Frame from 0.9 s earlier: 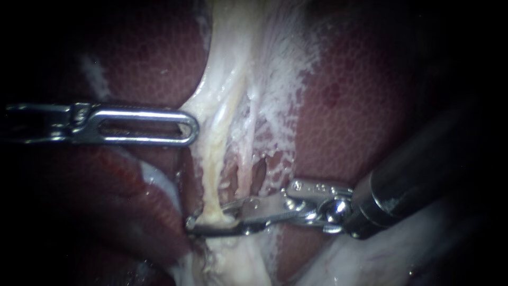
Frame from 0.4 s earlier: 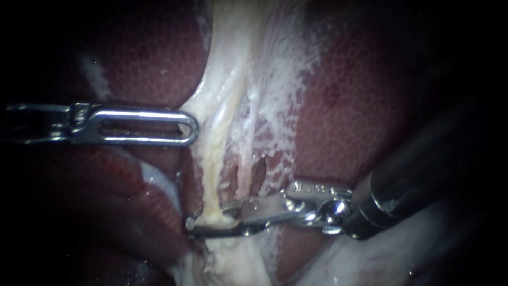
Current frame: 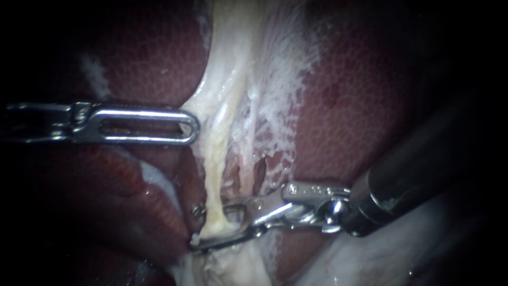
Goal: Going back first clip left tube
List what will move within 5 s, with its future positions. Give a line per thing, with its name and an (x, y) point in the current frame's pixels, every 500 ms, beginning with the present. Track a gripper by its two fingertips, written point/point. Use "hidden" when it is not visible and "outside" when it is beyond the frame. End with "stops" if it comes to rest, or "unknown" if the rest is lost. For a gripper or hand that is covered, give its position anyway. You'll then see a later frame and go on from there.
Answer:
pale gallbladder neck with yellowish duct: (224, 99) (223, 99) (225, 98) (226, 98) (227, 98) (227, 98) (228, 98) (229, 99) (230, 100) (231, 100) (239, 103)
white surgical clip: (217, 232) (212, 234) (214, 218) (219, 218) (224, 218) (226, 219) (227, 220) (229, 220) (230, 220) (232, 220) (236, 219)
left gripper: (199, 130)/(196, 127) (199, 128)/(196, 126) (201, 127)/(198, 125) (201, 127)/(198, 125) (202, 127)/(198, 125) (202, 127)/(198, 125) (203, 128)/(200, 125) (205, 129)/(201, 127) (206, 131)/(203, 129) (208, 133)/(205, 131) (230, 145)/(226, 143)
right gripper: (194, 211)/(193, 245) (188, 207)/(187, 247) (179, 205)/(186, 251) (199, 200)/(204, 246) (219, 194)/(222, 241) (241, 189)/(246, 236) (274, 164)/(280, 215) (292, 150)/(299, 204) (305, 141)/(313, 196) (318, 131)/(328, 189) (318, 131)/(328, 189)

